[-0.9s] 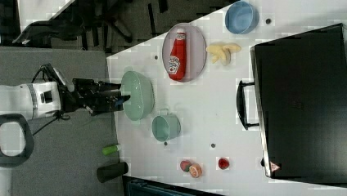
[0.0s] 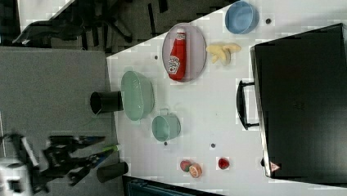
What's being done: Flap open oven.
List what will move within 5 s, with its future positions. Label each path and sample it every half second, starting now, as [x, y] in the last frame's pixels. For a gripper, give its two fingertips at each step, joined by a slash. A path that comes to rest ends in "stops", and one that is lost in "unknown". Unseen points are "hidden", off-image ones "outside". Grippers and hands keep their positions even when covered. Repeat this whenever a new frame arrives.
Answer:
oven door with black handle: [257, 104] [257, 104] [257, 104] [257, 104] [257, 104] [257, 104] [257, 104] [253, 104] [247, 104] stops
black robot gripper: [105, 139]/[113, 151] [140, 137]/[145, 144] [172, 129]/[175, 134] [208, 118]/[211, 121] [239, 114]/[240, 117] [254, 111]/[255, 113] [256, 107]/[257, 109] [251, 105]/[252, 106] [238, 103]/[237, 105] [234, 106]/[233, 108] [233, 109]/[232, 111]

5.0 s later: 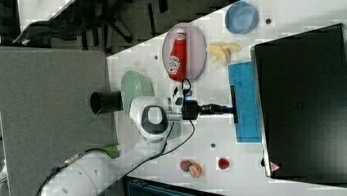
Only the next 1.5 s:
black robot gripper: [235, 110]/[233, 112] [215, 102]/[216, 104] [196, 94]/[198, 97] [185, 90]/[188, 93]

